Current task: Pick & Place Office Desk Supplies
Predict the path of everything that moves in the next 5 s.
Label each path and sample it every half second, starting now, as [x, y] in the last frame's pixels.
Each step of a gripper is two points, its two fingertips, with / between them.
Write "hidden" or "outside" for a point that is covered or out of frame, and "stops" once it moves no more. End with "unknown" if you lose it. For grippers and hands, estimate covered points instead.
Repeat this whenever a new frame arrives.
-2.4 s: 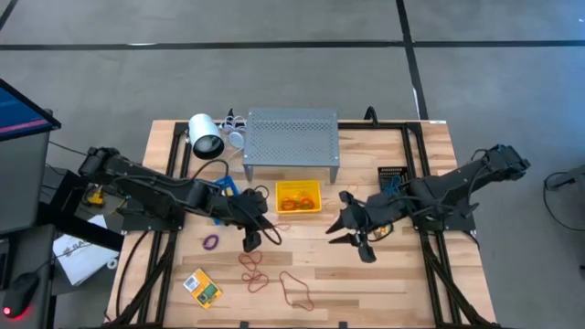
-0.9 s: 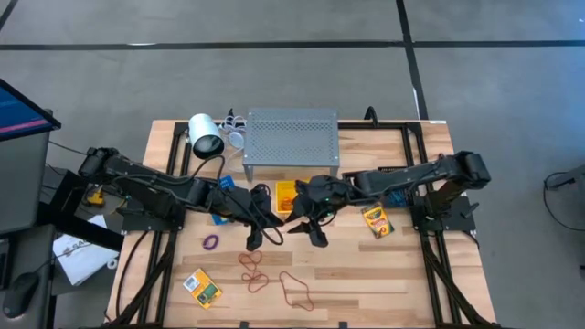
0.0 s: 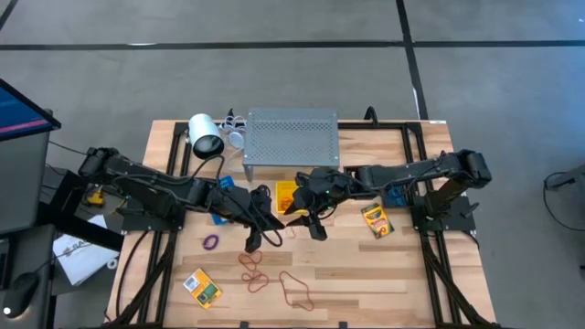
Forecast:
red rubber band: [288, 231] [289, 232] [289, 232] [290, 236] [322, 219] [355, 201] [384, 189] [401, 186] stops
robot's left gripper: [285, 227]/[285, 227] [285, 225]/[285, 225] [286, 224]/[286, 224] [286, 224]/[286, 224] [288, 222]/[288, 222] [289, 215]/[289, 220] [283, 218]/[282, 224] [277, 216]/[277, 223] stops
robot's right gripper: [287, 224]/[285, 215] [289, 228]/[287, 219] [286, 227]/[284, 220] [286, 224]/[286, 224] [290, 218]/[290, 218] [321, 197]/[321, 197] [379, 178]/[379, 178] [398, 179]/[398, 179] [408, 187]/[408, 187] [399, 188]/[401, 186] [394, 185]/[404, 178]

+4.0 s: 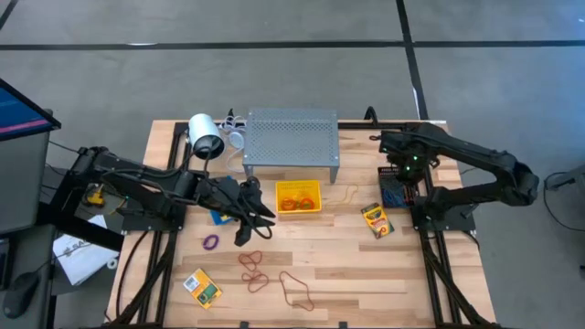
yellow rubber band: [341, 196] [341, 196] [341, 196] [341, 196] [341, 196] [341, 196] [341, 196] [342, 196] [352, 195] [368, 189] [390, 188]
robot's right gripper: [408, 187]/[408, 187] [399, 188]/[401, 186] [394, 185]/[404, 178] [380, 184]/[386, 179] [355, 195]/[357, 189] [347, 205]/[348, 198] [346, 207]/[347, 201] [346, 203]/[346, 203] [354, 194]/[354, 194] [367, 182]/[367, 182] [386, 173]/[386, 173]

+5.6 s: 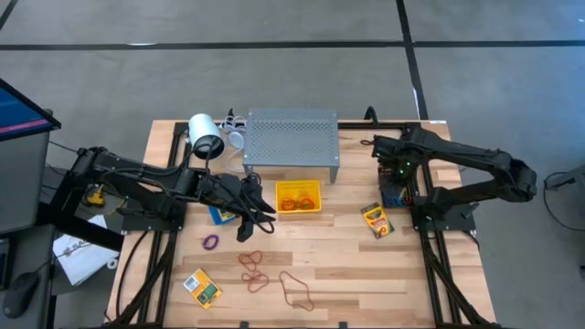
yellow crayon box with logo: [378, 220] [378, 220] [378, 220] [376, 223] [372, 231] [368, 239] [361, 249] [345, 262] [332, 266] [326, 263] [321, 259]
robot's left gripper: [276, 213]/[276, 220] [276, 213]/[276, 220] [285, 216]/[285, 222] [305, 217]/[304, 223] [311, 215]/[310, 221] [307, 215]/[307, 221] [303, 217]/[303, 222] [309, 230]/[309, 235] [304, 241]/[304, 246] [303, 247]/[303, 251] [302, 250]/[302, 254]
robot's right gripper: [399, 183]/[399, 183] [393, 198]/[398, 194] [386, 191]/[390, 187] [383, 211]/[383, 211] [381, 229]/[381, 229] [383, 232]/[383, 232] [367, 258]/[367, 258] [351, 268]/[351, 268] [334, 267]/[334, 267] [325, 262]/[325, 262] [328, 260]/[328, 259]

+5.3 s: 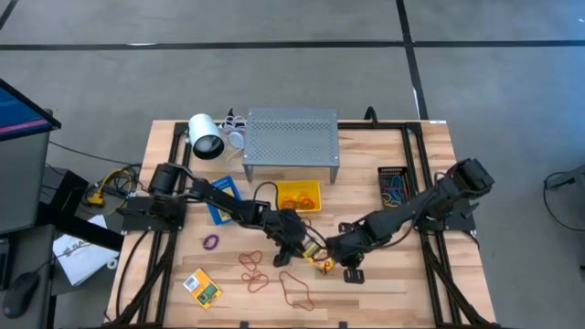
yellow crayon box with logo: [318, 257] [317, 256] [315, 255] [314, 255] [312, 256] [308, 256] [303, 256] [302, 256] [300, 248] [286, 226] [259, 201]
robot's left gripper: [304, 253]/[303, 258] [304, 244]/[302, 250] [303, 247]/[301, 253] [303, 249]/[301, 255] [302, 251]/[299, 256] [301, 253]/[298, 258] [300, 257]/[299, 259] [297, 248]/[296, 252] [292, 245]/[290, 250] [280, 233]/[279, 238] [239, 197]/[238, 203]
robot's right gripper: [340, 262]/[340, 260] [343, 264]/[343, 260] [342, 264]/[342, 257] [330, 264]/[329, 257] [325, 262]/[324, 255] [319, 258]/[319, 252] [317, 253]/[317, 253] [319, 256]/[319, 256] [320, 252]/[320, 252] [305, 227]/[305, 227] [281, 193]/[281, 193]

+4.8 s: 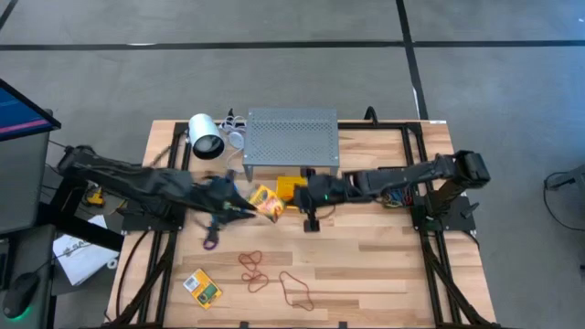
yellow crayon box with logo: [267, 203] [247, 197] [228, 201] stops
robot's left gripper: [259, 210]/[257, 216] [234, 193]/[233, 199] [234, 194]/[234, 200] [234, 195]/[233, 201] [234, 195]/[233, 201] [234, 195]/[233, 201] [234, 203]/[233, 209] [231, 218]/[229, 223] [231, 220]/[229, 225] [229, 243]/[228, 248] [201, 273]/[203, 277]
robot's right gripper: [287, 204]/[287, 204] [265, 197]/[265, 197] [239, 199]/[239, 199] [240, 192]/[240, 192] [240, 193]/[240, 193] [239, 199]/[239, 195] [240, 198]/[240, 191] [282, 210]/[281, 205] [307, 188]/[307, 183] [336, 199]/[336, 194] [325, 217]/[325, 212]

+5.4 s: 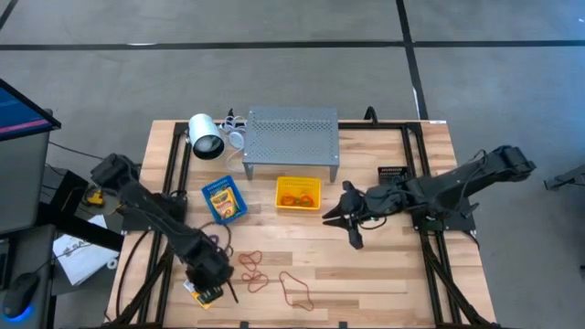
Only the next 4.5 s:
yellow crayon box with barcode: [202, 288] [202, 289] [219, 288] [233, 280] [243, 267] [245, 257] stops
red rubber band: [253, 271] [253, 271] [254, 271] [258, 267] [262, 262] stops
robot's left gripper: [198, 290]/[200, 294] [198, 291]/[200, 295] [216, 289]/[216, 290] [227, 279]/[228, 279] [246, 258]/[246, 258] [234, 252]/[235, 252] [233, 249]/[235, 252] [256, 226]/[256, 231] [255, 221]/[254, 226] [255, 221]/[254, 226]
robot's right gripper: [323, 223]/[323, 218] [319, 226]/[319, 221] [317, 236]/[316, 231] [304, 259]/[303, 254] [300, 271]/[298, 266] [291, 264]/[289, 260] [284, 269]/[282, 265] [304, 273]/[302, 269] [299, 281]/[298, 277] [292, 287]/[290, 282]

